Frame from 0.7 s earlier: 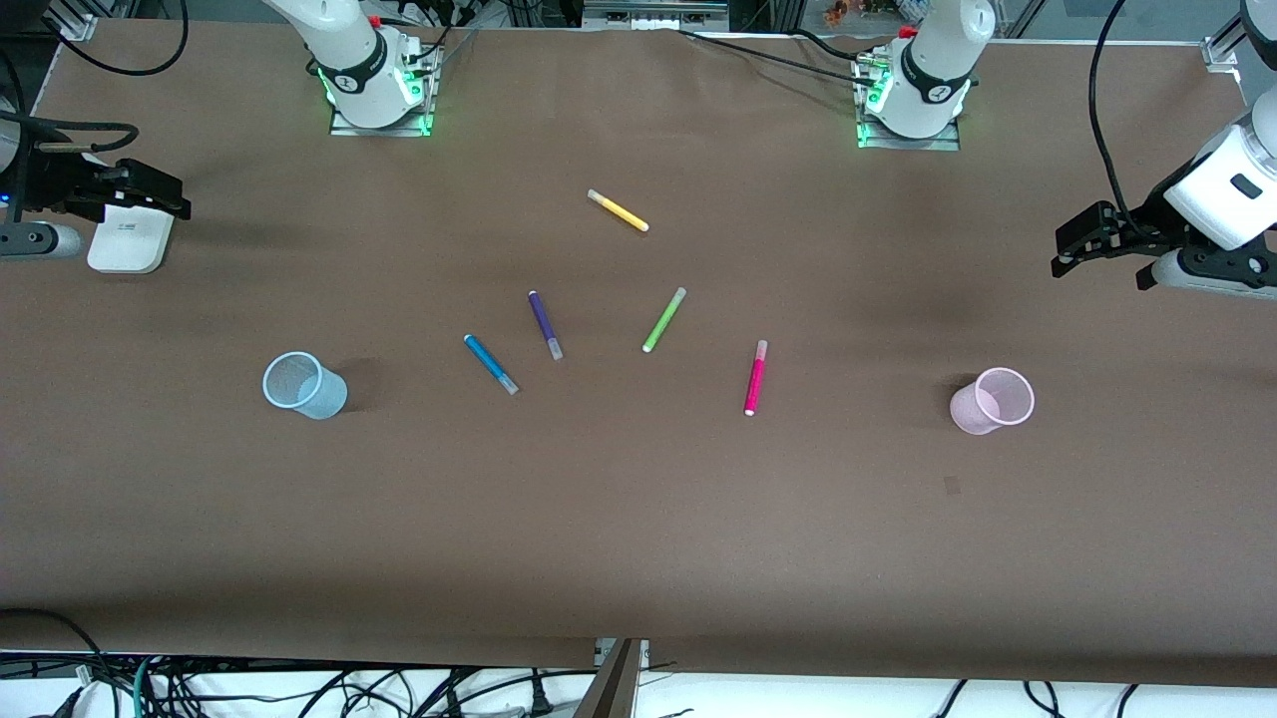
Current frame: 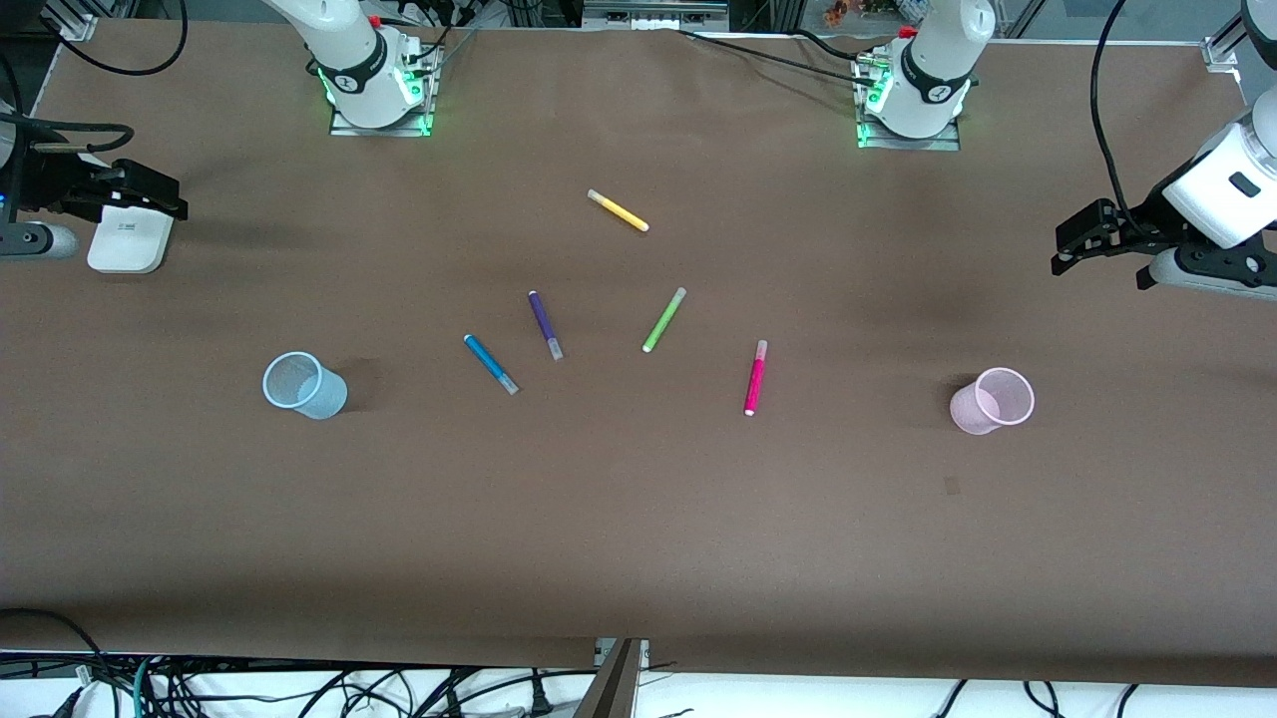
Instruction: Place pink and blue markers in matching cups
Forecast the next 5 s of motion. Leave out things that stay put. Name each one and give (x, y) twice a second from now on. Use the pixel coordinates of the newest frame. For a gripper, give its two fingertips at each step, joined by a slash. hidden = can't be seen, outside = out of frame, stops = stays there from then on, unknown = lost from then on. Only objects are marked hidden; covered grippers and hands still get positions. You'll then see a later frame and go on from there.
blue marker: (491, 363) (491, 363) (491, 363) (491, 363) (491, 363) (491, 363) hidden hidden hidden (393, 389) (360, 393)
pink marker: (756, 377) (756, 377) (756, 377) (756, 377) (756, 377) (767, 376) (810, 374) (854, 371) hidden hidden hidden
robot's left gripper: (1057, 268)/(1135, 281) (1059, 262)/(1138, 276) (940, 328)/(1008, 349) (808, 367)/(863, 384) (757, 365)/(808, 377) (745, 361)/(787, 369) (756, 361)/(765, 363) (837, 350)/(847, 353) (990, 336)/(1001, 343) (1069, 355)/(1077, 364) (1064, 368)/(1071, 378)
robot's right gripper: (102, 215)/(180, 212) (142, 249)/(216, 245) (259, 322)/(326, 309) (367, 362)/(426, 340) (431, 388)/(480, 360) (458, 394)/(505, 366) (473, 399)/(517, 370) (482, 390)/(513, 370) (499, 383)/(508, 378) (426, 408)/(433, 400) (364, 406)/(369, 396)

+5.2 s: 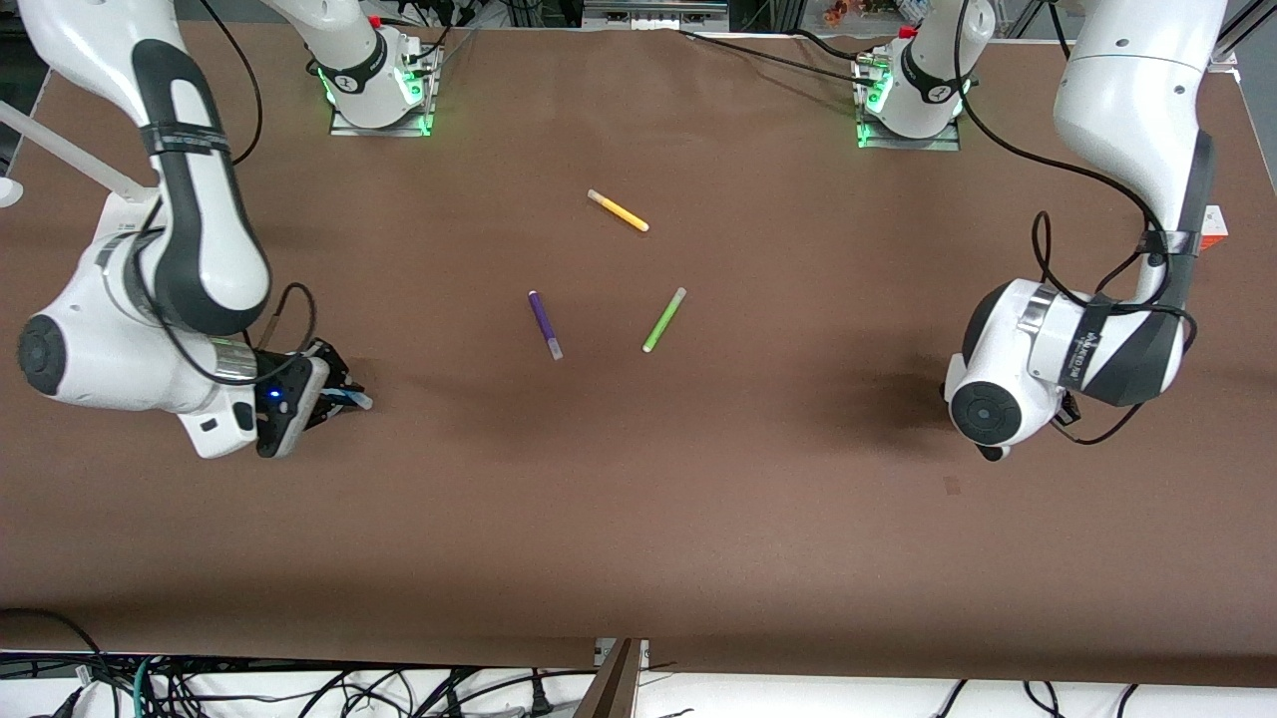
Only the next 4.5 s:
blue marker: (341, 395) (308, 389) (292, 387) (294, 386) (308, 388) stops
robot's left gripper: (1049, 366)/(1059, 380) (1019, 352)/(1064, 395) (983, 333)/(1056, 363) (1004, 301)/(1084, 317) (1033, 281)/(1114, 292) (1045, 273)/(1124, 286) stops
robot's right gripper: (352, 401)/(357, 390) (309, 400)/(313, 389) (315, 399)/(317, 388) (304, 391)/(305, 380) (303, 406)/(307, 370) (252, 420)/(265, 360) (187, 392)/(223, 343) (171, 314)/(238, 294) (143, 220)/(218, 214) (75, 177)/(158, 177)

